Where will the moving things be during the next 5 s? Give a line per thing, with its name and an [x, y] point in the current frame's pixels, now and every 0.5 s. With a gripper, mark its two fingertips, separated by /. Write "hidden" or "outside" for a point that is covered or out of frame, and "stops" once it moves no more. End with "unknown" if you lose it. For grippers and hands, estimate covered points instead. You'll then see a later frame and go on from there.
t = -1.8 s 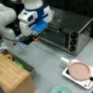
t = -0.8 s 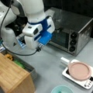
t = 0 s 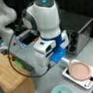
gripper: [51, 66]/[61, 57] [54, 75]/[64, 65] [55, 85]/[65, 74] [58, 90]/[67, 79] outside/[70, 84] outside/[71, 86] outside/[69, 89] outside/[67, 91] outside/[68, 91] outside/[68, 91] outside

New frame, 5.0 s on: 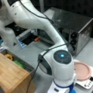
gripper: outside outside outside outside outside outside/[66, 90] [66, 87]/[69, 83] [74, 74]/[77, 70] [78, 67]/[81, 64] [77, 70]/[80, 67] [78, 70]/[80, 67]

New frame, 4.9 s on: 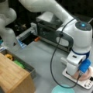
orange toy carrot: hidden hidden hidden hidden hidden [79, 71] [79, 70] [78, 69] [78, 68] stops
gripper: [77, 70]/[80, 67] [79, 71]/[81, 68] [79, 72]/[82, 68] [80, 73]/[83, 70] [78, 76]/[85, 67] [78, 75]/[85, 66] [76, 72]/[83, 63] [72, 66]/[79, 57] [63, 58]/[69, 49] [54, 52]/[60, 44] [43, 50]/[51, 43]

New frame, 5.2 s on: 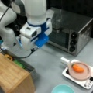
grey drawer: [19, 63] [19, 63] [19, 63] [19, 63] [19, 63] [19, 63] [19, 63] [19, 63] [19, 63] [19, 63] [21, 61]
green toy cucumber: [19, 65] [19, 65] [19, 65] [19, 65] [19, 65] [19, 65] [19, 65] [19, 65] [20, 64] [20, 64] [23, 62]
gripper: [34, 50]/[43, 43] [21, 53]/[31, 45] [21, 54]/[31, 46] [21, 57]/[31, 49] [18, 59]/[28, 50] [18, 60]/[28, 51] [18, 61]/[28, 52] [18, 61]/[28, 53] [18, 61]/[28, 53] [21, 59]/[30, 51] [25, 56]/[33, 49]

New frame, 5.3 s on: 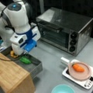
yellow toy bell pepper: [15, 54] [15, 54] [16, 53] [17, 53] stops
green toy cucumber: [25, 60] [26, 60] [27, 60] [28, 59] stops
gripper: [27, 54]/[35, 47] [28, 54]/[36, 46] [29, 53]/[37, 46] [31, 52]/[39, 45] [30, 53]/[39, 46] [28, 54]/[37, 47] [31, 51]/[40, 44] [40, 47]/[48, 40] [48, 49]/[55, 41] stops

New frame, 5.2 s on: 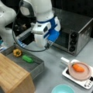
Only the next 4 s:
gripper: [48, 48]/[55, 41] [49, 49]/[55, 41] [54, 51]/[61, 43] [61, 54]/[67, 45] [66, 59]/[73, 51] [69, 62]/[76, 54] [69, 66]/[77, 57] [70, 68]/[77, 60] [71, 71]/[78, 63]

